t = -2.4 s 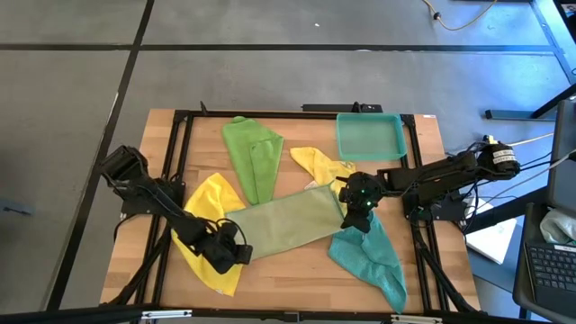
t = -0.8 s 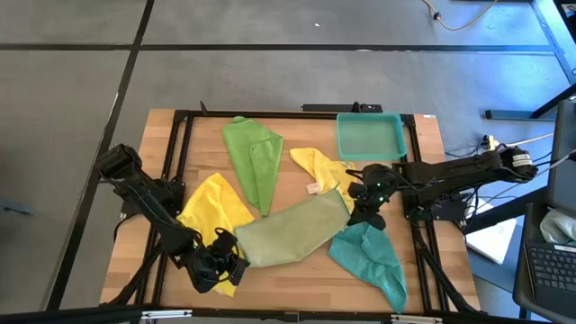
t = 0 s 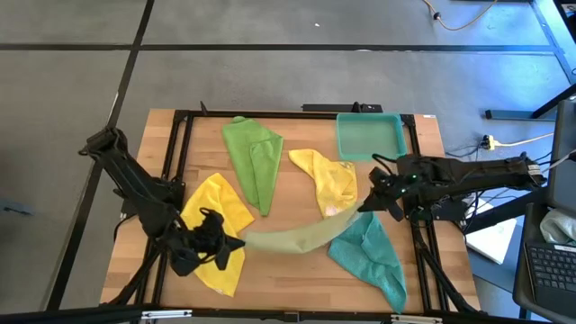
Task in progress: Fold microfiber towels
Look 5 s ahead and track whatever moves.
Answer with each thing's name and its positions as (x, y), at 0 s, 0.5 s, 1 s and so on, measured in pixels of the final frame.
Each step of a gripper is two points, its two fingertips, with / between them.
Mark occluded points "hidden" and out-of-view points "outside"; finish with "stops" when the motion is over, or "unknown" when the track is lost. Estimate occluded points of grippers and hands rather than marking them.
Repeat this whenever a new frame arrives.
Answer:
pale green towel: (306, 235) (304, 216) (324, 221) (324, 221) (324, 221) (324, 221) (325, 221) (325, 221) (320, 220) (315, 218) (309, 208)
robot's left gripper: (244, 244)/(244, 244) (240, 238)/(240, 238) (240, 235)/(240, 235) (245, 224)/(245, 224) (272, 208)/(274, 217) (287, 201)/(288, 211) (288, 201)/(289, 211) (290, 208)/(290, 218) (288, 215)/(289, 218) (277, 218)/(277, 218) (265, 207)/(265, 207)
robot's right gripper: (358, 210)/(358, 210) (366, 195)/(366, 195) stops

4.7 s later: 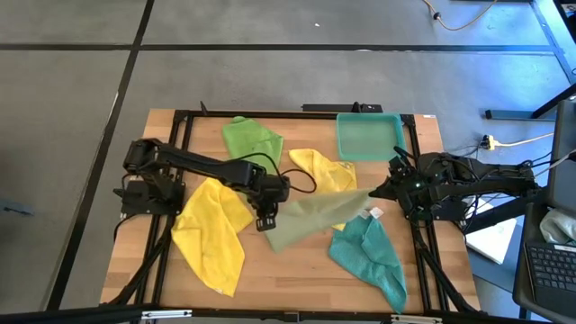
pale green towel: (313, 217) (306, 203) (292, 202) (284, 203) (282, 203) (282, 203) (282, 203) (283, 206) (293, 189) (299, 167) (296, 155)
yellow towel with white tag: (329, 184) (328, 183) (319, 184) (314, 185) (313, 185) (313, 185) (313, 185) (314, 186) (315, 188) stops
robot's left gripper: (271, 213)/(271, 213) (259, 201)/(259, 201) (248, 188)/(248, 188) (245, 189)/(245, 189) (244, 189)/(244, 189) (244, 190)/(244, 190) (244, 189)/(244, 189) (239, 187)/(239, 187) (234, 177)/(234, 177) (233, 158)/(233, 158) (235, 155)/(235, 155)
robot's right gripper: (369, 195)/(369, 195) (366, 198)/(365, 190) (336, 193)/(336, 181) (307, 211)/(307, 199) (307, 215)/(308, 202) (306, 205)/(307, 194) (310, 205)/(311, 197) (312, 209)/(312, 209) (329, 176)/(329, 175) (339, 150)/(339, 150) (336, 138)/(336, 138)

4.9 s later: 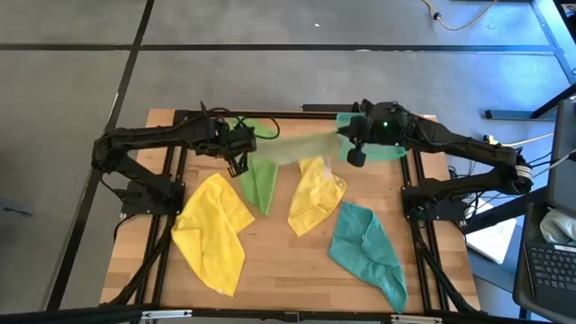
pale green towel: (295, 148) (297, 188) (295, 237) (289, 246) (284, 255) stops
robot's left gripper: (234, 149)/(234, 149) (239, 202)/(239, 202) (242, 261)/(242, 261) (241, 269)/(242, 272) (231, 285)/(232, 288) (224, 289)/(225, 292) (218, 287)/(219, 290) (220, 267)/(222, 270) (236, 245)/(237, 248) (252, 229)/(252, 236) (245, 231)/(245, 236)
robot's right gripper: (337, 130)/(337, 130) (348, 206)/(348, 206) (348, 234)/(348, 234) (353, 240)/(349, 232) (350, 245)/(349, 238) (346, 245)/(344, 239) (341, 248)/(339, 242) (343, 250)/(342, 244) (341, 245)/(339, 234) stops

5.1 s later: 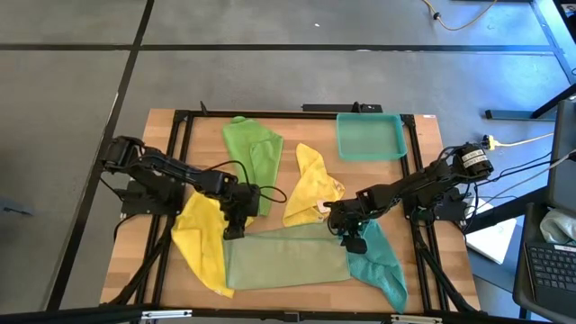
robot's left gripper: (244, 232)/(243, 237) (242, 238)/(241, 243) (245, 239)/(245, 242) (247, 241)/(247, 241) (242, 249)/(242, 249) (241, 249)/(241, 249) (241, 249)/(241, 249) (234, 249)/(234, 249) (231, 250)/(231, 250) (231, 249)/(231, 249) (232, 242)/(232, 242)
robot's right gripper: (341, 246)/(339, 236) (340, 246)/(338, 235) (340, 246)/(338, 235) (340, 246)/(338, 236) (342, 250)/(340, 239) (342, 251)/(341, 241) (337, 248)/(337, 246) (338, 246)/(338, 246) (331, 233)/(331, 233) (331, 226)/(331, 226) (332, 222)/(332, 222)

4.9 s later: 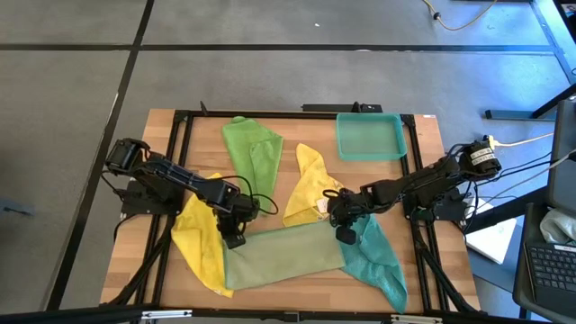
robot's left gripper: (231, 243)/(231, 243) (234, 238)/(234, 238) (229, 237)/(229, 237) (242, 235)/(242, 235) (236, 239)/(237, 240) (233, 236)/(237, 241) (236, 227)/(241, 232) (236, 228)/(242, 231) (242, 225)/(248, 228) (244, 230)/(250, 234) (242, 234)/(248, 237)
robot's right gripper: (331, 222)/(331, 222) (334, 222)/(334, 221) (339, 227)/(339, 220) (337, 232)/(337, 224) (341, 244)/(341, 235) (342, 251)/(342, 243) (342, 256)/(346, 252) (341, 254)/(345, 252) (338, 253)/(343, 251) (334, 262)/(339, 260) (337, 261)/(342, 259)

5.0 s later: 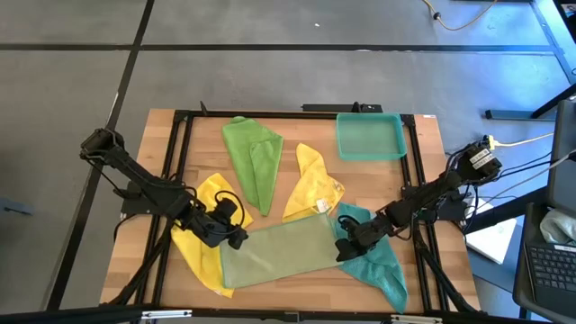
pale green towel: (280, 250) (280, 250) (281, 252) (282, 253) (285, 256) (290, 260) (294, 260) (297, 261) (299, 263) stops
teal towel: (367, 253) (367, 253) (368, 253) (369, 254) (370, 254) (372, 255) (373, 255) (374, 255) stops
robot's left gripper: (242, 234)/(248, 237) (243, 234)/(248, 237) (243, 233)/(248, 237) (243, 233)/(249, 236) (242, 234)/(248, 238) (242, 236)/(247, 240) (240, 238)/(245, 242) (239, 239)/(245, 242) (243, 242)/(248, 246) (249, 257)/(251, 264) (258, 276)/(261, 282)
robot's right gripper: (337, 261)/(342, 259) (336, 259)/(342, 257) (336, 259)/(340, 257) (339, 267)/(340, 266) (344, 274)/(344, 274) (350, 281)/(350, 280) (356, 278)/(356, 277) (358, 280)/(357, 276) (367, 285)/(367, 278) (344, 256)/(344, 248) (344, 249)/(343, 241)

